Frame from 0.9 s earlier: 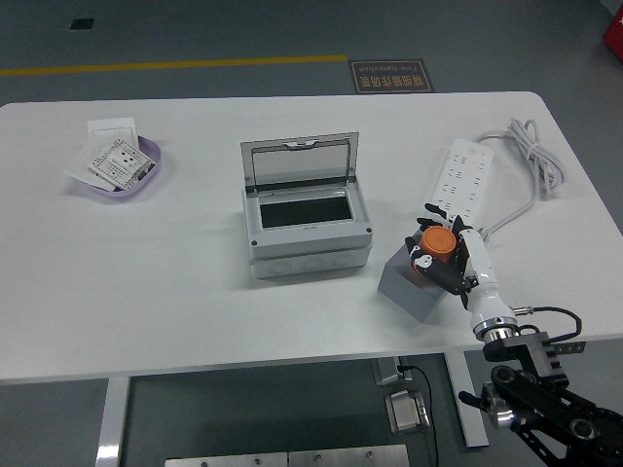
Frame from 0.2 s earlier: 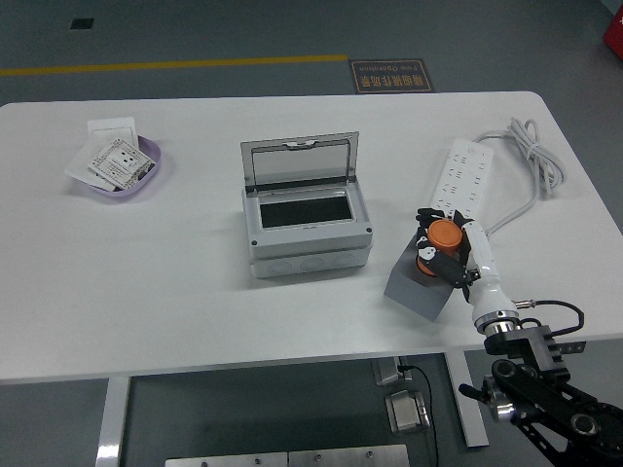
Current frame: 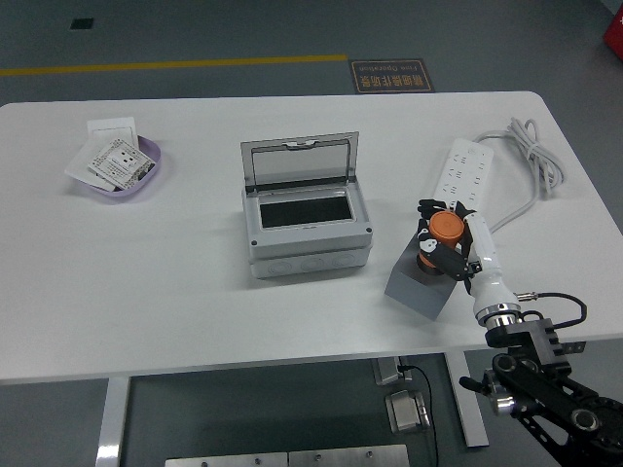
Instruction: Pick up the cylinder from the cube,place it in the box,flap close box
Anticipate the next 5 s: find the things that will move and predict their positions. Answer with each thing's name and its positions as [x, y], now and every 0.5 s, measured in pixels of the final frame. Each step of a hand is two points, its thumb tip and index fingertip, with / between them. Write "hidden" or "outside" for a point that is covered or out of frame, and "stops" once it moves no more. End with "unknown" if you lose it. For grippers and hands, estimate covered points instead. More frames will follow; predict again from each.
orange cylinder: [441, 239] [429, 198] [361, 188] [316, 183] [302, 186] [302, 195] [296, 211] [276, 214] [320, 213] [317, 217] [315, 219]
white and black robot hand: [422, 222]/[420, 203] [404, 194]/[400, 181] [337, 194]/[331, 175] [296, 198]/[286, 171] [284, 203]/[274, 174] [280, 209]/[274, 180] [255, 215]/[270, 180] [255, 215]/[270, 179] [265, 177]/[283, 139] [273, 142]/[295, 109] [278, 127]/[303, 101]
human hand on the left: outside [50, 46]/[59, 62] [143, 42]/[149, 59] [214, 77]/[215, 97] [280, 122]/[266, 151] [283, 144]/[284, 165] [283, 144]/[283, 165] [255, 131]/[258, 141] [229, 181]/[228, 231] [264, 154]/[265, 189] [285, 137]/[287, 164]
human hand on the right: outside outside outside [292, 106]/[303, 124] [301, 129]/[311, 151] [303, 136]/[312, 163] [302, 133]/[311, 163] [305, 131]/[313, 163] [304, 133]/[315, 167] [304, 134]/[316, 170] [305, 134]/[316, 172]

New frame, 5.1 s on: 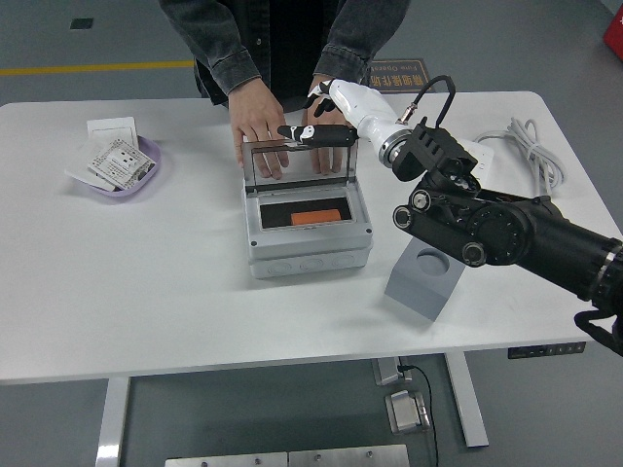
transparent hinged box lid: [301, 161] [301, 161] [301, 171] [303, 187] [306, 203] stops
white and black robot hand: [278, 130]/[304, 106] [272, 154]/[296, 129] [272, 176]/[294, 152] [276, 205]/[298, 178] [290, 201]/[311, 177] [360, 152]/[379, 133] [522, 107]/[514, 106] [618, 93]/[596, 97] [621, 100]/[611, 102] [621, 105]/[616, 107] [621, 105]/[619, 107]
human hand on the left: [285, 137]/[287, 164] [285, 142]/[279, 177] [284, 156]/[277, 175] [284, 156]/[279, 177] [277, 120]/[270, 139] [221, 115]/[242, 114] outside outside outside outside outside

